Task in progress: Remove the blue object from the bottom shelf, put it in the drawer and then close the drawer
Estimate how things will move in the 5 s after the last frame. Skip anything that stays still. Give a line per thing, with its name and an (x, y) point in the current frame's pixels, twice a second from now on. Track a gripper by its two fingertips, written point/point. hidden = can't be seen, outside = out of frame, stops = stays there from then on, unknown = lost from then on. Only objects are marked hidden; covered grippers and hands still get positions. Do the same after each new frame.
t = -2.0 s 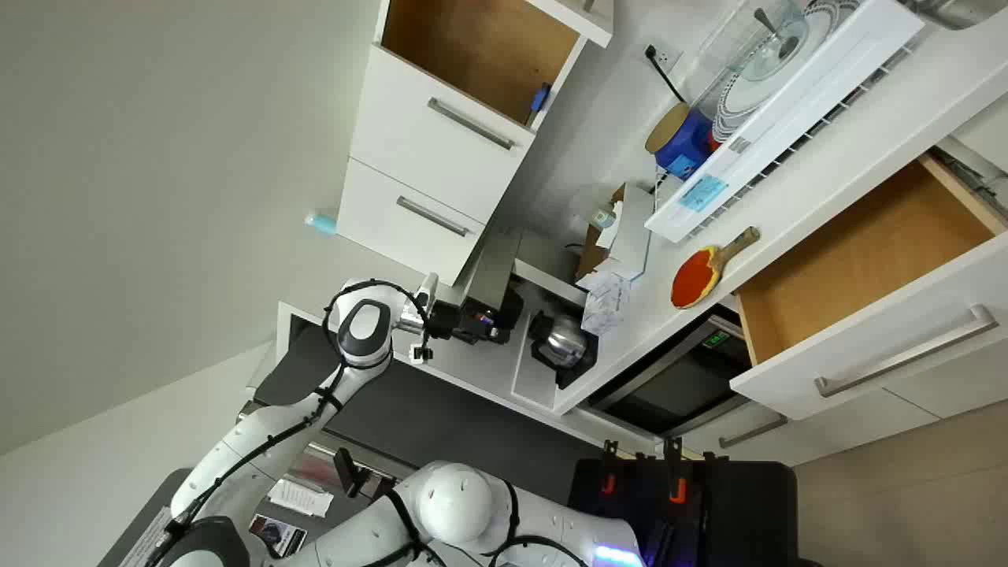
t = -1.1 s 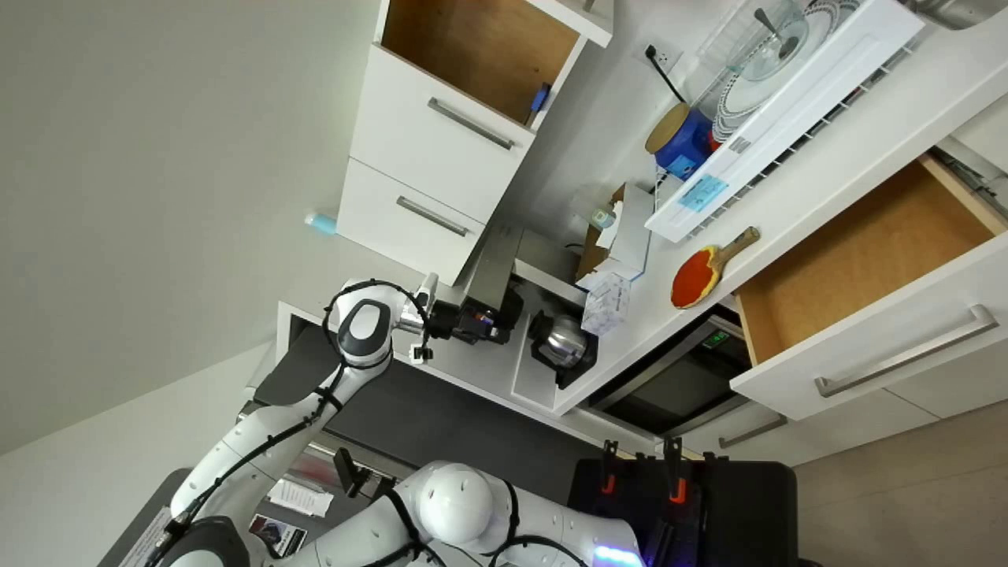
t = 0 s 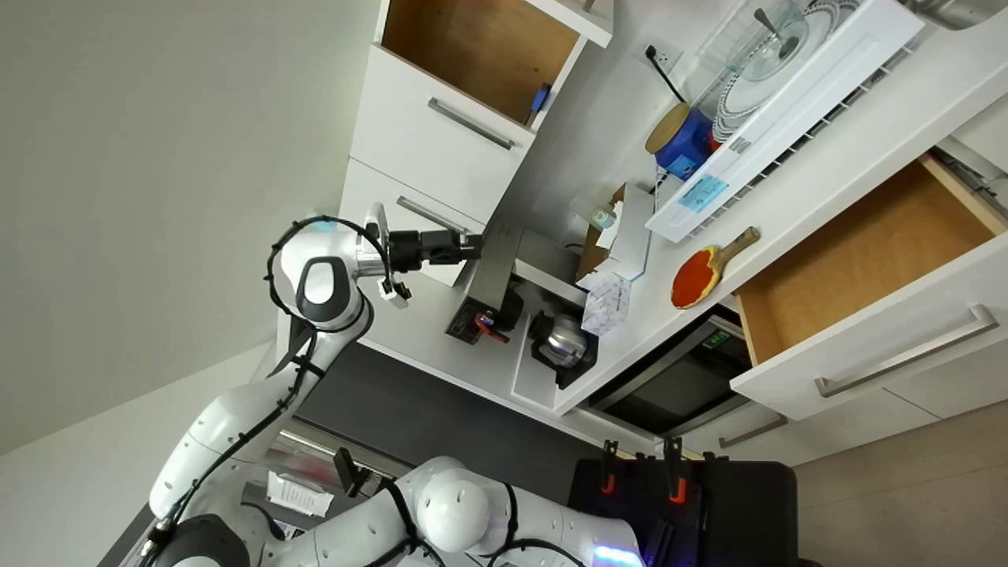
gripper: (481, 239)/(481, 252) (494, 175)/(488, 209) (493, 167)/(487, 203) (489, 126)/(484, 166) (508, 91)/(500, 132) (517, 81)/(506, 122) (523, 82)/(513, 122) (538, 84)/(527, 122) (537, 75)/(527, 113) stops

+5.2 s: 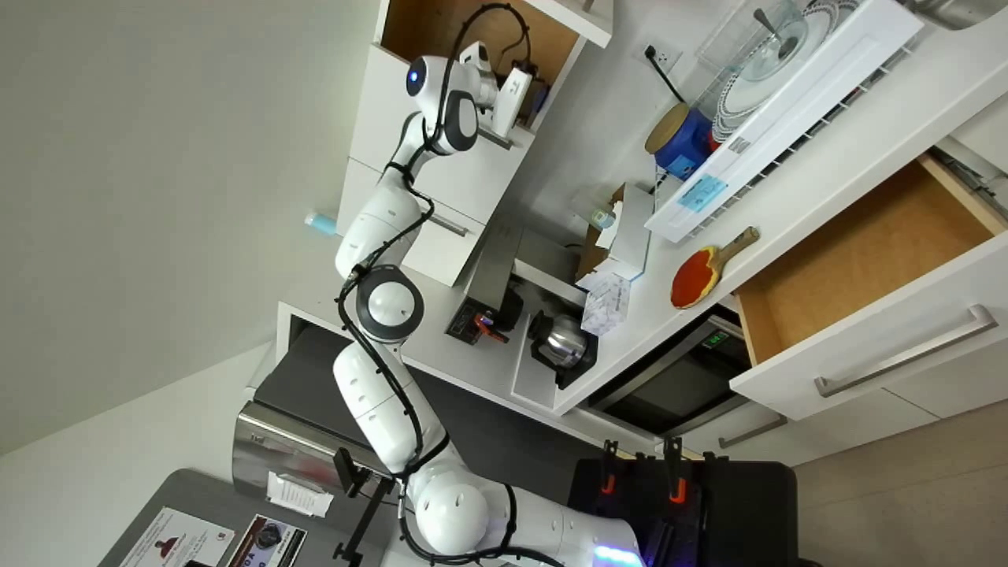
blue rectangular block: (540, 98) (540, 98) (539, 97) (532, 93) (515, 76) (512, 104) (513, 131) (519, 132) (530, 149) (554, 191) (616, 216)
gripper: (542, 81)/(528, 115) (544, 83)/(530, 117) (543, 92)/(535, 112) (544, 84)/(536, 104) (517, 67)/(509, 88) (515, 99)/(506, 117) (515, 126)/(506, 142) (519, 126)/(510, 141) (523, 145)/(517, 157) (545, 197)/(538, 202) (609, 223)/(601, 221)

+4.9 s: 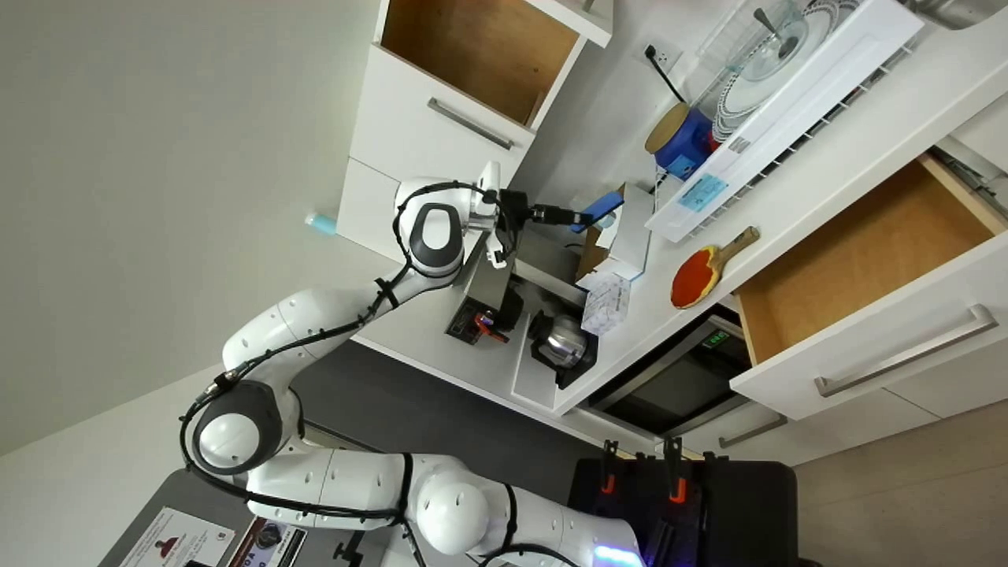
blue rectangular block: (597, 211) (664, 229) (673, 232) (705, 244) (751, 263) (788, 282) (814, 283) (836, 287) (868, 299) (879, 302) (879, 302)
gripper: (590, 218)/(582, 218) (658, 239)/(649, 233) (663, 242)/(655, 235) (694, 252)/(684, 246) (745, 277)/(731, 269) (782, 296)/(769, 285) (807, 295)/(797, 282) (812, 289)/(804, 273) (804, 274)/(790, 253) (792, 280)/(778, 259) (769, 295)/(753, 274)

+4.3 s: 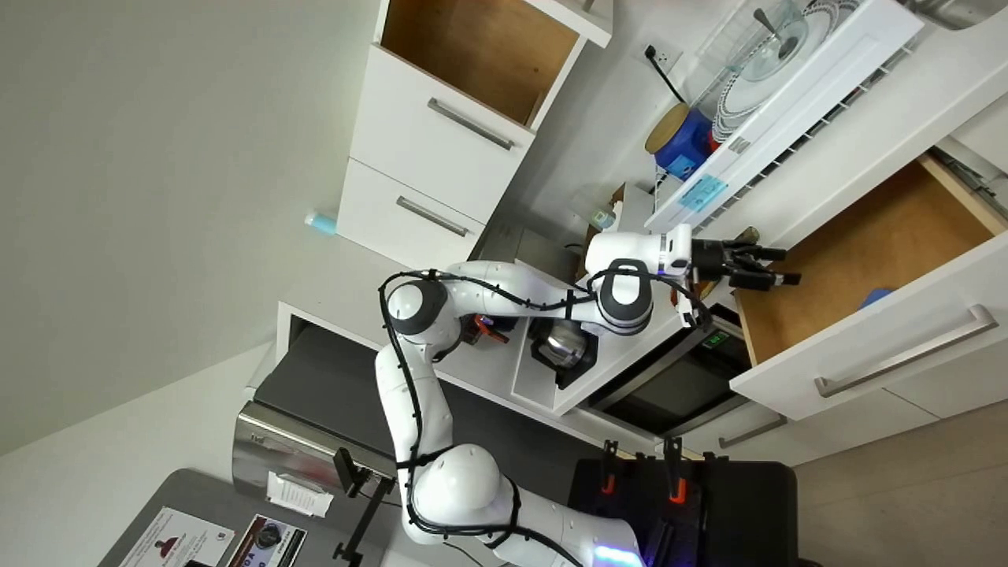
gripper: (799, 275)/(785, 255) (774, 290)/(759, 269) (769, 302)/(749, 282) (758, 319)/(749, 313) (767, 368)/(766, 368) (819, 396)/(819, 396) (845, 402)/(845, 402) (839, 365)/(839, 365) (848, 371)/(848, 371) (861, 368)/(861, 367) (857, 339)/(857, 338)

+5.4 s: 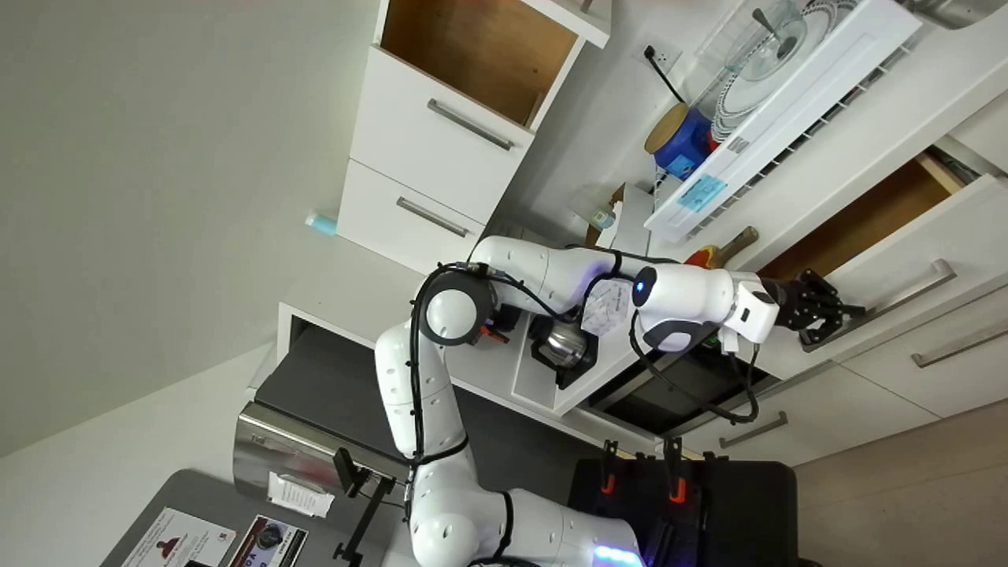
white drawer with wooden interior: (876, 265) (869, 253) (863, 244) (862, 243) (860, 241) (860, 241) (860, 241) (860, 241) (855, 236) stops
gripper: (865, 315)/(865, 315) (871, 292)/(871, 291) (856, 281)/(856, 280) (838, 259)/(838, 258) (837, 273)/(836, 273) (823, 299)/(823, 299) (823, 300)/(820, 291) (813, 273)/(813, 273) (807, 255)/(807, 254) (802, 250)/(802, 250) (792, 242)/(791, 241)

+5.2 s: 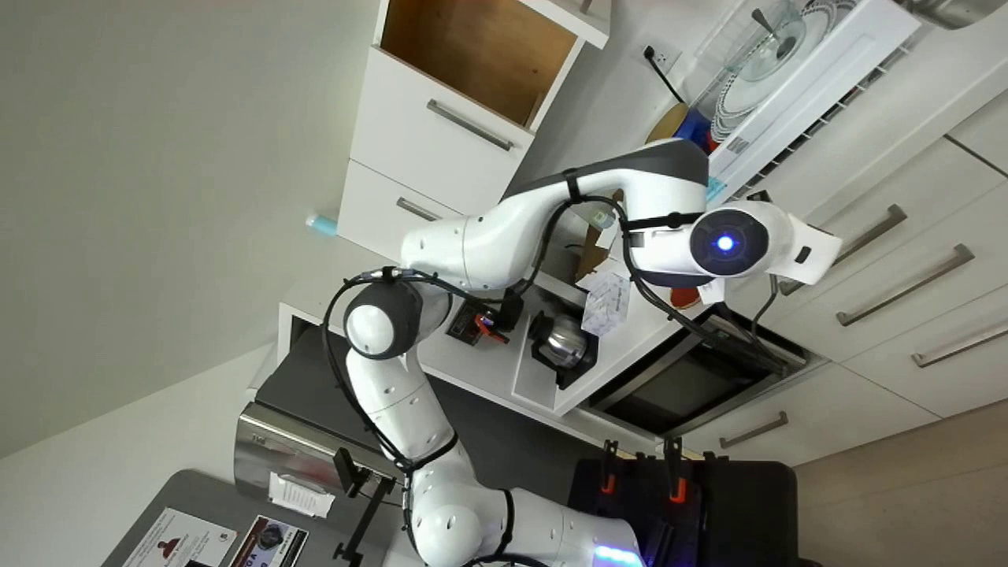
white cabinet door: (573, 14) (573, 14) (573, 14) (573, 14) (573, 14) (572, 14) (571, 14) (566, 15) (540, 21) (502, 30) (469, 41)
gripper: (783, 231)/(783, 230) (741, 169)/(741, 169) (672, 101)/(672, 101) (612, 49)/(612, 48) (610, 48)/(609, 48) outside outside outside outside (530, 31)/(530, 31) (522, 68)/(521, 68)

